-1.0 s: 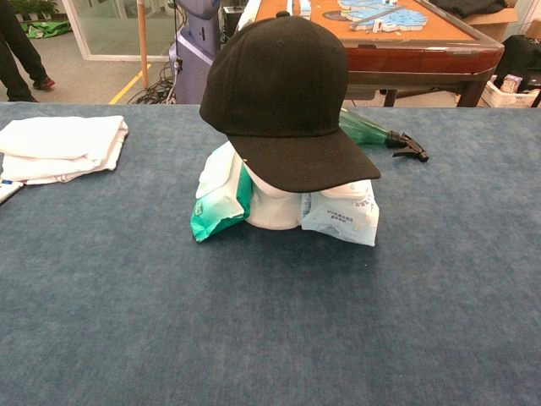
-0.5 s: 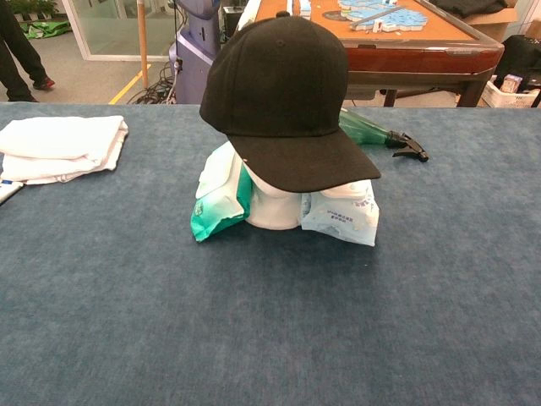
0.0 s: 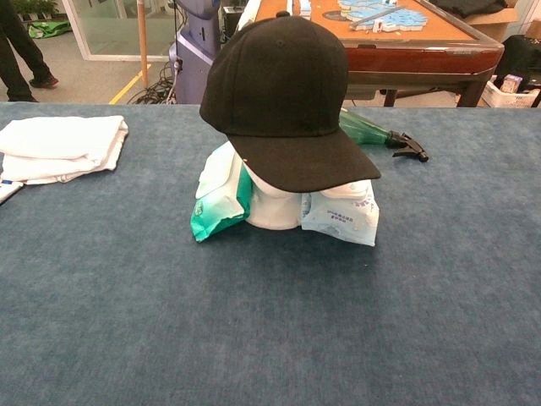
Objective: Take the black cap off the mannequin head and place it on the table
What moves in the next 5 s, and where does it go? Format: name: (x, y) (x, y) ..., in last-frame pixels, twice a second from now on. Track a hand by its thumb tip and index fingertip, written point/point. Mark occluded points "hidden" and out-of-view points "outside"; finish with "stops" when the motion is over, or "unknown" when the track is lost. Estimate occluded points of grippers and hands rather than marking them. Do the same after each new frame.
black baseball cap: (284, 101) (284, 101) (284, 101) (283, 100) (280, 94) (273, 85) (272, 79) (277, 71) (290, 62) (288, 47) (308, 22)
five-fingered robot hand: outside (452, 179)/(443, 129) (390, 193)/(383, 147) (354, 193)/(355, 151) (344, 171)/(350, 129) (336, 152)/(342, 110) (330, 134)/(339, 89) (328, 101)/(336, 72) (330, 88)/(356, 77) (330, 56)/(358, 41) (343, 19)/(370, 5)

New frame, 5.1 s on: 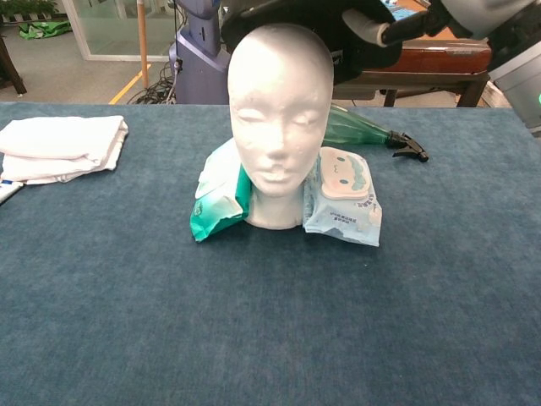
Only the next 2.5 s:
black baseball cap: (310, 19) (410, 18) (507, 100) (517, 156) (505, 222) (502, 225)
five-fingered robot hand: (345, 14)/(372, 0) (433, 0)/(460, 0) outside outside (522, 238)/(486, 157) outside

